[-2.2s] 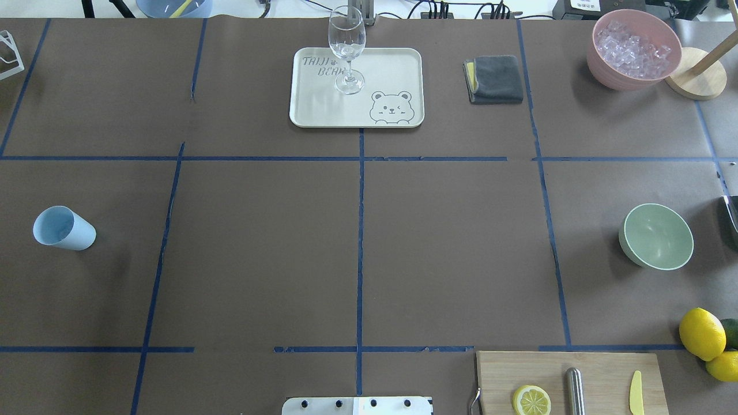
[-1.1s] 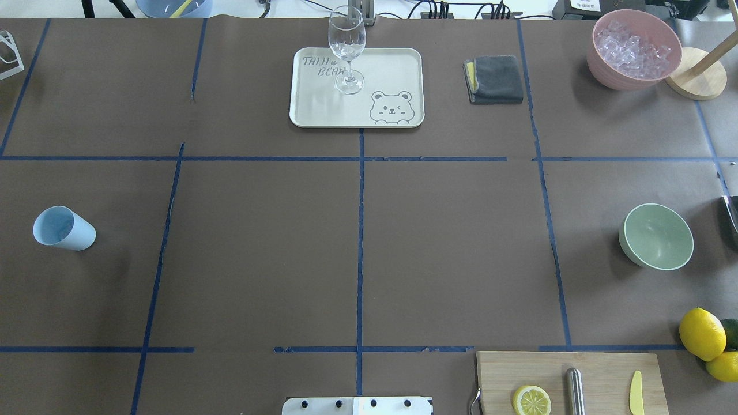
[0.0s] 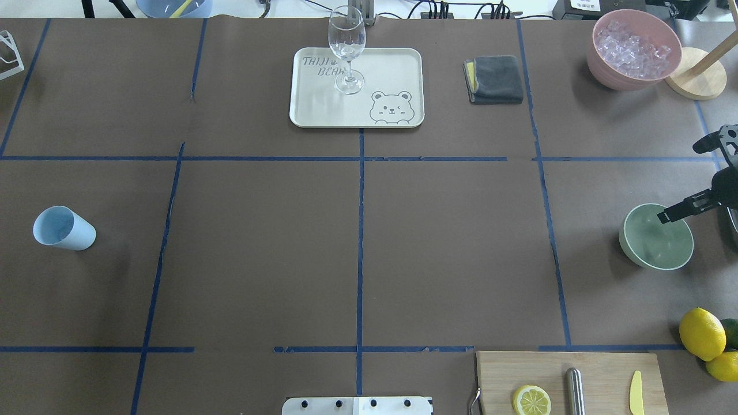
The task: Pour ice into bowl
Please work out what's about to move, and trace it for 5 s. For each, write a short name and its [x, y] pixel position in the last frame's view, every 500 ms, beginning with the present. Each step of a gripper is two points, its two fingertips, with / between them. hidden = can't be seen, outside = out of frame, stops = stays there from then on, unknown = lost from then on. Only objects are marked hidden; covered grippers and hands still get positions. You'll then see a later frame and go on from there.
green bowl: [656, 236] [654, 231] [638, 216] [523, 191] [385, 188] [293, 204] [253, 217] [246, 219] stops
robot's right gripper: [660, 218]/[691, 206] [668, 216]/[673, 214] [657, 206]/[658, 205] [549, 183]/[551, 182] [414, 188]/[416, 188] [320, 208]/[322, 208] [281, 222]/[283, 222] [277, 223]/[281, 223] [278, 190]/[315, 194] [424, 135]/[470, 132] [621, 116]/[660, 100]

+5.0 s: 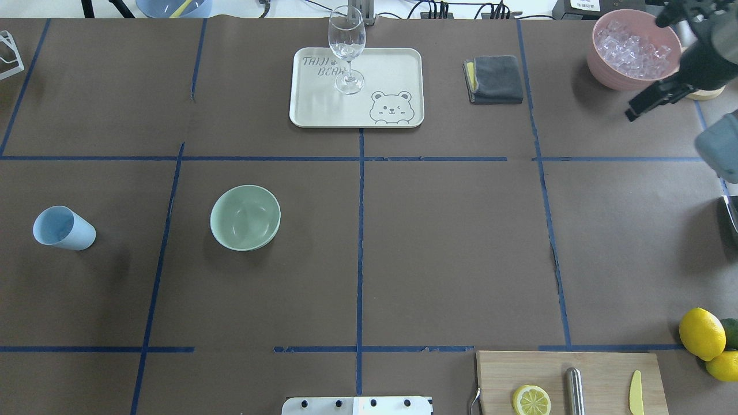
robot's left gripper: outside outside outside outside/[28, 142] [8, 180]/[50, 190] outside/[24, 199] outside/[39, 214] [14, 234]/[61, 236] [27, 237]/[72, 239] [45, 239]/[89, 241] [54, 236]/[97, 237]
robot's right gripper: [628, 117]/[668, 101] outside outside stops

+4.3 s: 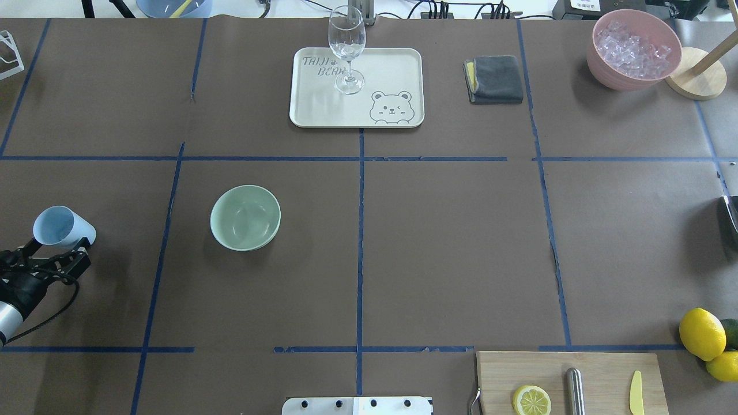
light blue cup: [65, 228] [64, 226] [63, 223] [67, 218] [76, 213] [75, 207] [85, 202] [111, 193] [155, 184] [179, 180] [191, 192]
robot's left gripper: [40, 238]/[85, 240] [50, 238]/[94, 240] [49, 224]/[92, 224] [55, 213]/[98, 212] [68, 211]/[107, 210] [75, 203]/[105, 203] [85, 194]/[117, 203] [107, 180]/[139, 196] [150, 172]/[181, 191] [165, 160]/[190, 183] [181, 170]/[195, 194]

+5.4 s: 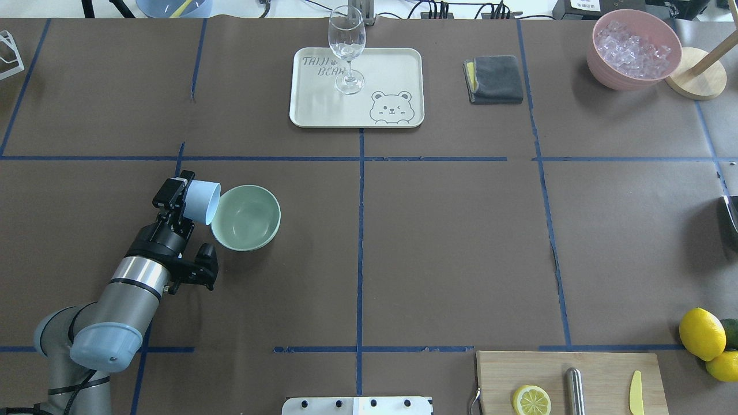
light blue cup: [196, 201] [196, 201] [196, 201] [197, 198] [189, 198] [191, 199] [184, 200] [150, 201] [116, 203] [84, 205] [53, 206]
robot's left gripper: [190, 173]/[195, 195] [195, 174]/[195, 195] [195, 173]/[195, 194] [192, 169]/[199, 191] [179, 171]/[205, 194] [189, 180]/[223, 200] [196, 184]/[228, 197] [182, 189]/[213, 203] [145, 198]/[171, 218] [82, 189]/[115, 203] [58, 201]/[86, 204]

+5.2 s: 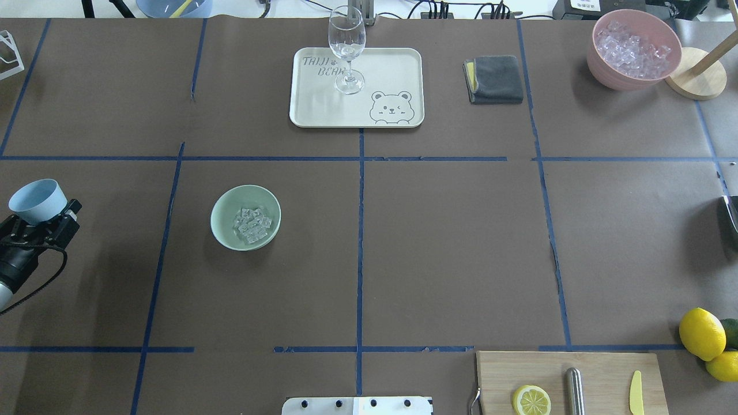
light blue cup: [43, 206] [47, 207] [57, 208] [66, 209] [65, 211] [61, 214] [62, 219] stops
robot's left gripper: [50, 201]/[78, 202] [48, 201]/[77, 202] [61, 203]/[90, 203] [68, 204]/[96, 205] [64, 202]/[92, 203] [58, 205]/[88, 205] [57, 219]/[96, 221] [44, 221]/[84, 225] [26, 215]/[67, 222] [20, 200]/[62, 211] outside/[39, 192]

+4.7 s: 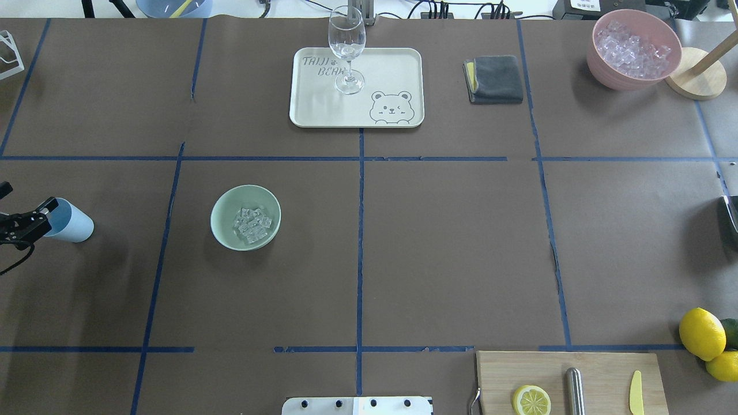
robot's left gripper: [11, 185]/[54, 200] outside/[12, 186] outside outside outside outside outside stops
robot's right gripper: outside outside outside outside outside outside [599, 150]/[638, 148] [399, 191]/[443, 193] [281, 208]/[326, 213] [259, 207]/[300, 212] [276, 216]/[282, 217]

